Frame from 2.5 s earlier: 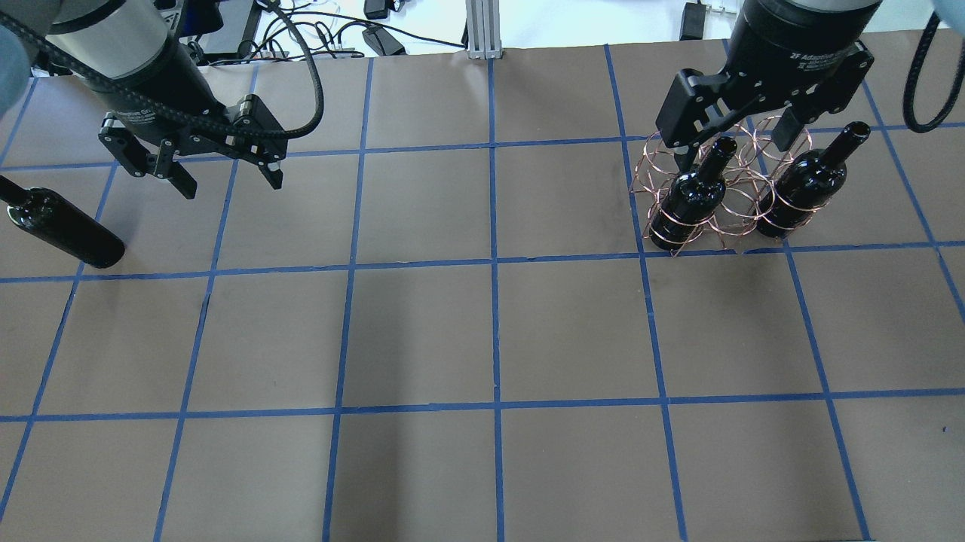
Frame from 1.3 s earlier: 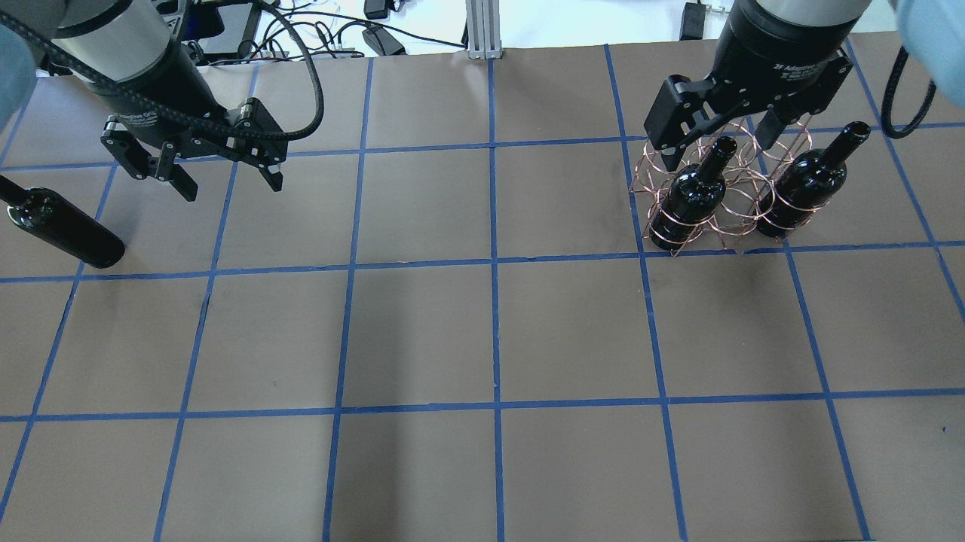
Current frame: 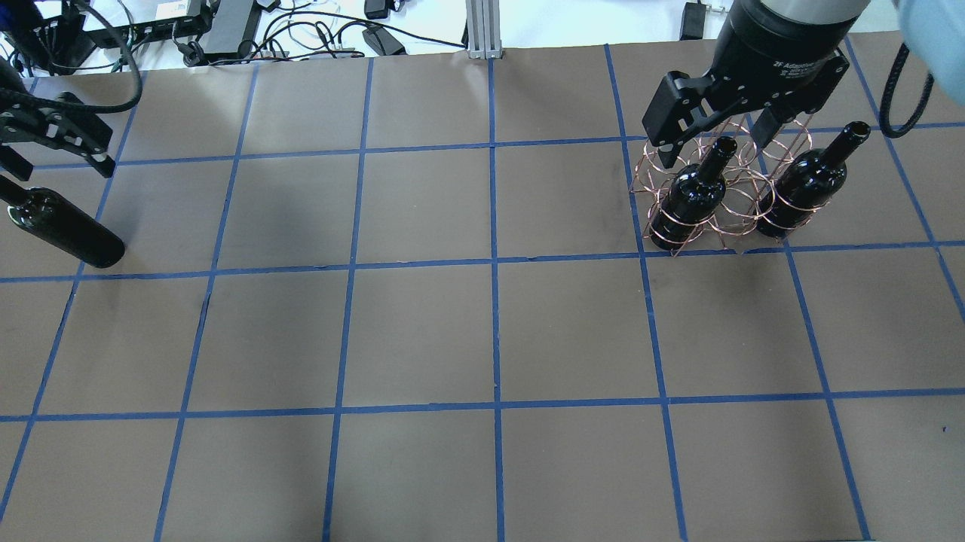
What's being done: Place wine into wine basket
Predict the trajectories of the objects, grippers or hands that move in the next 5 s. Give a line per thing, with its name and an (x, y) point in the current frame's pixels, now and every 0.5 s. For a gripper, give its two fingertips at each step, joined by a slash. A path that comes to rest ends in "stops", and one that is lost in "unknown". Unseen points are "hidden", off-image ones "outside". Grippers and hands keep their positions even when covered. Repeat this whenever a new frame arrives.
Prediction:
dark wine bottle: (62, 224) (62, 224) (62, 224) (62, 224) (62, 224) (62, 224) (60, 222) (70, 207) (133, 192) (197, 211) (270, 259)
robot's left gripper: (30, 174)/(107, 171) outside/(20, 185) outside outside/(0, 174) outside/(20, 177) outside/(25, 189) outside/(17, 191) outside/(20, 177) (70, 151)/(91, 152) (158, 176)/(180, 176) (229, 218)/(252, 219)

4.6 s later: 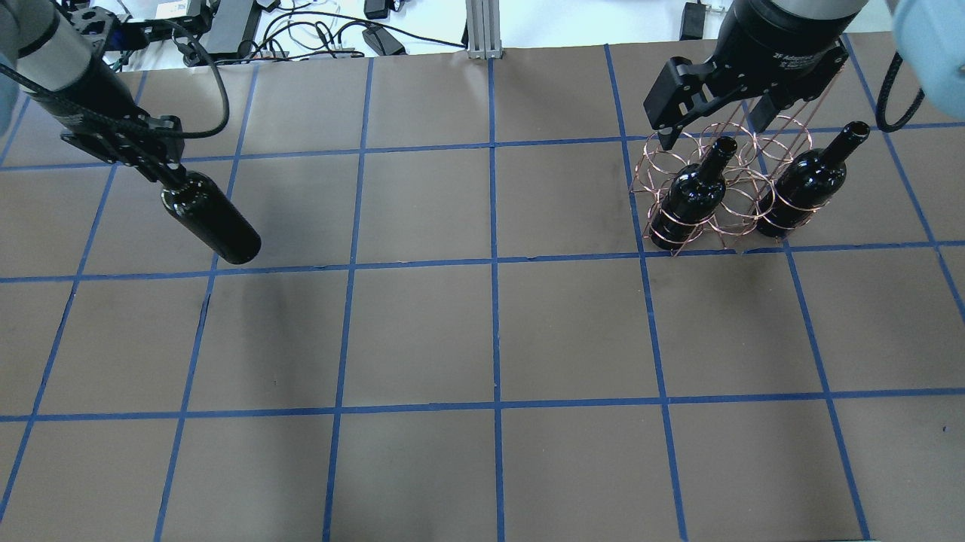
dark wine bottle: (210, 215) (285, 271) (310, 302) (328, 331) (344, 357) (344, 361) (345, 361) (348, 356) (349, 352) stops
robot's left gripper: (177, 185)/(199, 184) (242, 229)/(265, 231) (290, 277)/(313, 280) (306, 310)/(328, 314) (311, 322)/(333, 327) (311, 326)/(333, 330) (313, 326)/(336, 330) (314, 321)/(337, 326) (312, 321)/(335, 326) (300, 305)/(335, 312) (179, 204)/(261, 216)
robot's right gripper: (666, 142)/(751, 126) (666, 146)/(751, 130) (668, 150)/(754, 136) (670, 151)/(755, 137) (670, 151)/(755, 137) (671, 154)/(757, 139) (672, 157)/(757, 142) (669, 160)/(754, 145) (668, 160)/(753, 146) (668, 161)/(752, 146) (660, 164)/(745, 150)

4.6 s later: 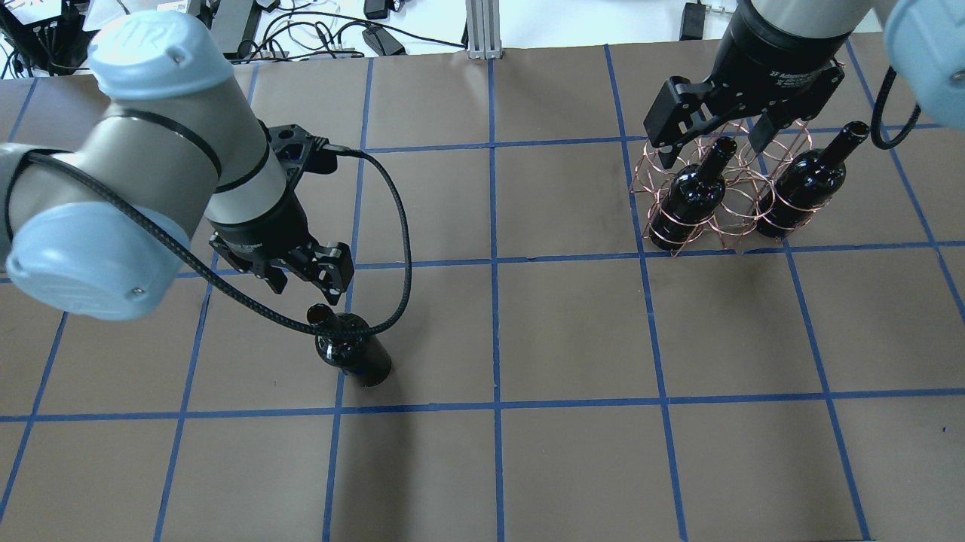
robot's left gripper: (288, 290)/(331, 299) (142, 186)/(228, 196) (43, 168)/(132, 163) (9, 191)/(96, 178) (0, 204)/(88, 190) (1, 209)/(89, 195) outside/(82, 200) outside/(82, 202) stops
robot's right gripper: (667, 160)/(751, 146) (651, 167)/(736, 154) (507, 210)/(592, 200) (355, 287)/(438, 287) (292, 323)/(372, 330) (269, 333)/(345, 341) (290, 337)/(363, 341) (299, 330)/(366, 332) (303, 320)/(368, 323) (309, 317)/(365, 320) (326, 312)/(362, 314)

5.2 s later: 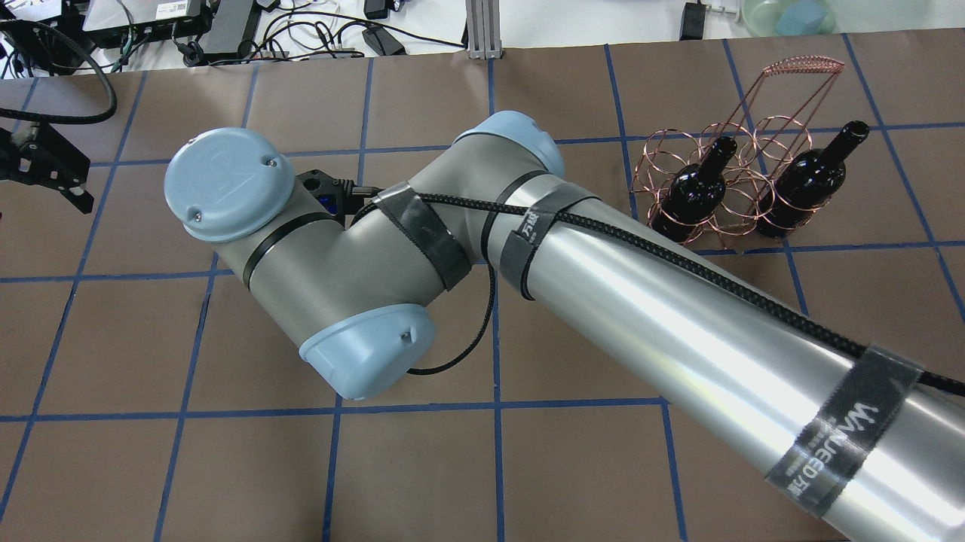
dark wine bottle: hidden hidden hidden hidden hidden hidden hidden (338, 344) (360, 324) (480, 306) (609, 288)
robot's left gripper: (0, 221)/(86, 207) (1, 222)/(86, 208) (1, 222)/(86, 208) (1, 222)/(87, 208) (2, 223)/(87, 209) (8, 225)/(92, 210) (15, 222)/(98, 208) (18, 219)/(102, 207) (20, 215)/(104, 205) (82, 200)/(164, 194) (163, 194)/(243, 191)
robot's right gripper: (328, 312)/(357, 314) (328, 315)/(348, 317) (311, 313)/(351, 317) (300, 317)/(367, 323) (314, 323)/(358, 326) (315, 325)/(346, 327) (315, 329)/(343, 332) (313, 324)/(339, 327) (336, 302)/(362, 306) (456, 245)/(485, 249) (666, 224)/(700, 224)

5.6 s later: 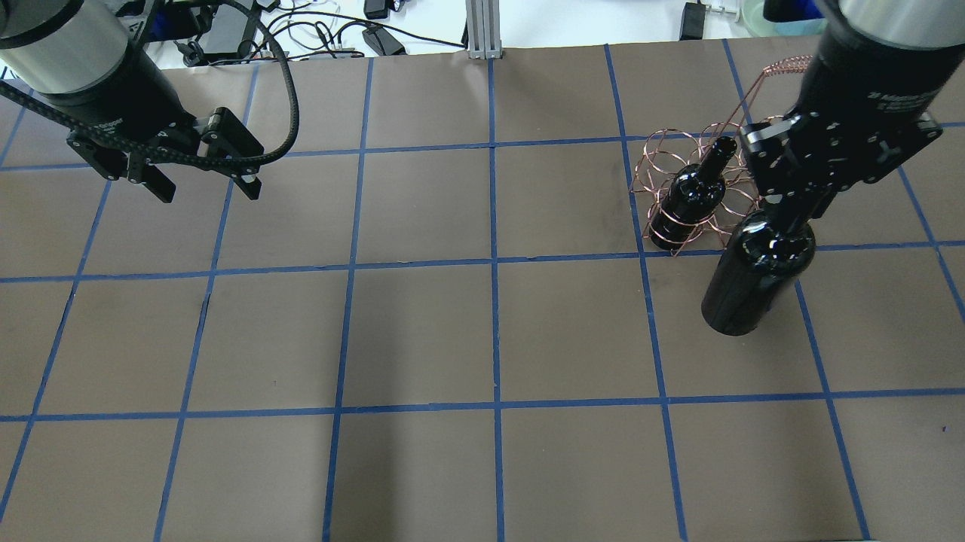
dark wine bottle: (760, 267) (788, 207) (805, 156) (792, 142) (780, 133) (771, 138) (769, 141) (772, 143) stops
robot's left gripper: (189, 200)/(266, 195) (198, 221)/(275, 216) (205, 231)/(283, 226) (213, 239)/(292, 235) (206, 231)/(288, 228) (201, 221)/(283, 217) (188, 222)/(270, 216) (186, 223)/(268, 217) (185, 225)/(267, 219) (184, 228)/(266, 221) (172, 232)/(255, 226)
robot's right gripper: (830, 195)/(865, 189) (862, 151)/(892, 143) (838, 104)/(865, 97) (823, 83)/(850, 76) (808, 80)/(833, 73) (799, 87)/(823, 80) (796, 90)/(820, 83) (794, 94)/(818, 87) (804, 98)/(828, 90) stops

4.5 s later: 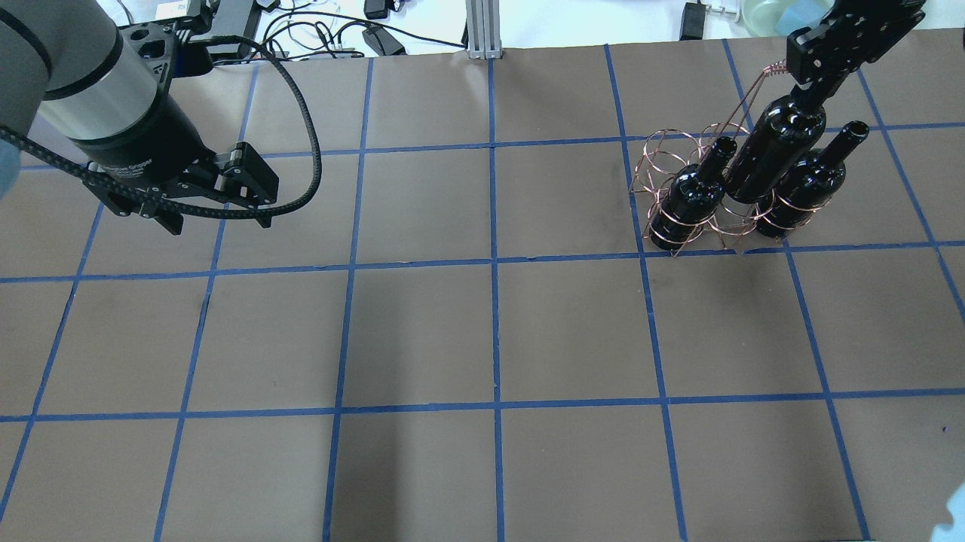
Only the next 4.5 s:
dark wine bottle: (775, 146) (773, 150) (769, 155) (761, 169) (753, 185) stops
robot's left gripper: (184, 227)/(266, 221) (174, 232)/(257, 226) (159, 244)/(243, 238) stops
robot's right gripper: (803, 97)/(828, 90) (801, 100)/(825, 93) (794, 105)/(817, 98) (783, 127)/(805, 121) (776, 136)/(798, 129) (768, 145)/(805, 134) (782, 122)/(831, 106) (773, 120)/(860, 105) (657, 151)/(748, 145) (674, 158)/(763, 155)

